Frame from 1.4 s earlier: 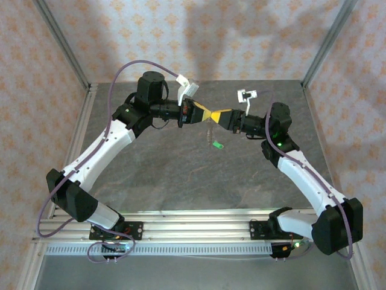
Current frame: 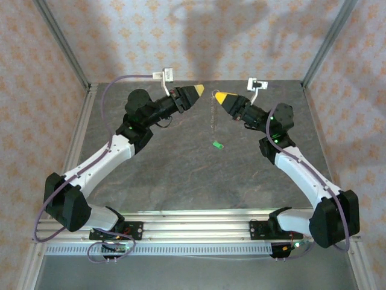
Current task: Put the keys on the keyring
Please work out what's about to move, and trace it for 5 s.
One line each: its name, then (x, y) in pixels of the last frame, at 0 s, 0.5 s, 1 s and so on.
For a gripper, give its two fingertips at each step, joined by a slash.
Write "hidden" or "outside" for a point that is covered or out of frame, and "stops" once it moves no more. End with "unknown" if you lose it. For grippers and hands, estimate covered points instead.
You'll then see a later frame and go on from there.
metal keyring plate with rings: (213, 112) (212, 112) (210, 111) (209, 111) (215, 115) (215, 124) (210, 127) (212, 127) (213, 123) (214, 116) (217, 111)
robot's left gripper: (199, 87)/(203, 87) (208, 89)/(210, 89) (211, 90)/(213, 90) (213, 90)/(213, 90) (214, 96)/(214, 96) (213, 100)/(213, 100) (213, 104)/(213, 104) (214, 105)/(214, 105) (213, 105)/(213, 105) (201, 93)/(206, 94) (207, 89)/(209, 89)
robot's right gripper: (217, 94)/(217, 94) (216, 94)/(216, 94) (216, 94)/(216, 94) (216, 94)/(216, 94) (230, 96)/(231, 95) (222, 105)/(223, 104) (218, 107)/(219, 106) (217, 107)/(218, 107) (217, 108)/(217, 108) (222, 98)/(222, 98) (218, 93)/(218, 93)

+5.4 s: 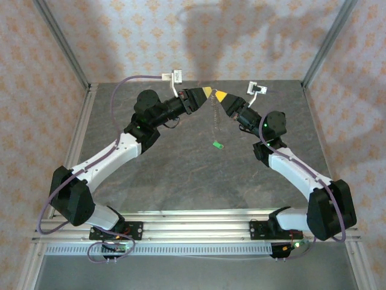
metal keyring plate with rings: (215, 111) (210, 111) (213, 112) (212, 112) (214, 115) (208, 119) (209, 119) (213, 119) (210, 117) (210, 114) (210, 110)
robot's left gripper: (208, 89)/(210, 89) (211, 91)/(213, 91) (212, 92)/(214, 92) (213, 91)/(213, 91) (208, 91)/(208, 91) (211, 100)/(211, 100) (212, 100)/(212, 100) (212, 100)/(212, 100) (202, 95)/(209, 96) (205, 90)/(208, 90) (204, 86)/(208, 86)
robot's right gripper: (217, 93)/(217, 93) (217, 93)/(217, 93) (217, 93)/(217, 93) (218, 94)/(218, 94) (227, 97)/(228, 97) (216, 99)/(217, 98) (215, 100)/(215, 100) (215, 101)/(215, 101) (217, 99)/(217, 99) (221, 88)/(221, 88) (219, 88)/(219, 88)

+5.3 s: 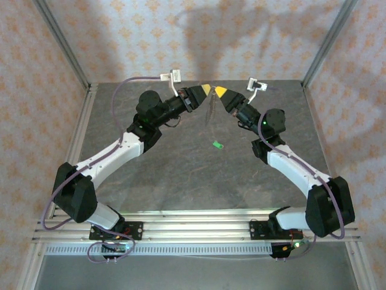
metal keyring plate with rings: (210, 108) (209, 109) (207, 110) (209, 112) (210, 115) (211, 117) (211, 113) (211, 108) stops
robot's left gripper: (205, 86)/(209, 86) (207, 85)/(209, 85) (211, 87)/(211, 87) (213, 90)/(213, 90) (214, 92)/(214, 92) (214, 95)/(214, 95) (214, 95)/(214, 95) (201, 90)/(209, 90) (203, 86)/(207, 86) (205, 84)/(208, 84) (209, 87)/(211, 87)
robot's right gripper: (217, 88)/(217, 88) (215, 90)/(215, 90) (215, 90)/(215, 90) (225, 93)/(225, 94) (222, 101)/(223, 101) (217, 99)/(218, 99) (215, 98)/(215, 98) (218, 93)/(218, 93) (220, 87)/(220, 87) stops

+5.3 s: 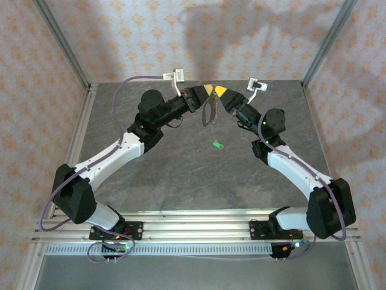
metal keyring plate with rings: (210, 108) (209, 110) (209, 113) (208, 115) (207, 117) (207, 118) (208, 119) (208, 118) (217, 113) stops
robot's left gripper: (210, 86)/(211, 86) (212, 85)/(212, 85) (212, 88)/(212, 88) (215, 94)/(215, 94) (215, 95)/(215, 95) (215, 96)/(215, 96) (215, 96)/(215, 96) (215, 96)/(215, 96) (203, 92)/(207, 92) (208, 90)/(210, 90) (212, 91)/(214, 91)
robot's right gripper: (217, 88)/(217, 88) (217, 89)/(217, 89) (230, 90)/(231, 91) (221, 97)/(222, 97) (219, 97)/(219, 97) (218, 97)/(219, 97) (218, 97)/(218, 97) (218, 97)/(218, 97) (222, 94)/(222, 94) (219, 94)/(219, 94) (218, 94)/(218, 94)

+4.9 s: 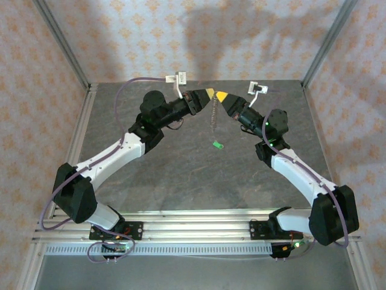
robot's right gripper: (218, 94)/(218, 94) (218, 94)/(218, 94) (235, 90)/(236, 92) (229, 94)/(230, 94) (221, 93)/(221, 94) (220, 93)/(220, 94) (219, 96)/(219, 96) (219, 97)/(219, 97) (222, 93)/(222, 93) (220, 94)/(220, 94) (218, 96)/(218, 96)

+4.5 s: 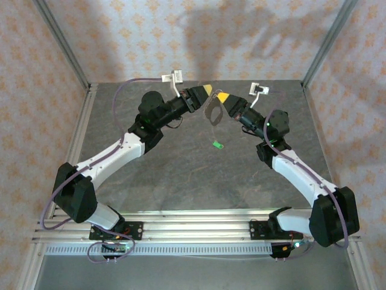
metal keyring plate with rings: (213, 109) (214, 109) (214, 110) (212, 112) (212, 113) (213, 114) (214, 116) (219, 119) stops
robot's left gripper: (207, 87)/(210, 86) (214, 87)/(217, 87) (215, 88)/(217, 88) (214, 90)/(216, 91) (215, 93)/(215, 93) (216, 93)/(216, 93) (218, 95)/(218, 95) (219, 98)/(219, 98) stops
robot's right gripper: (220, 95)/(220, 95) (218, 96)/(218, 96) (218, 96)/(218, 96) (217, 97)/(217, 97) (216, 99)/(216, 99) (216, 97)/(217, 99) (229, 92)/(230, 94) (223, 96)/(224, 97) (222, 98)/(222, 98) stops

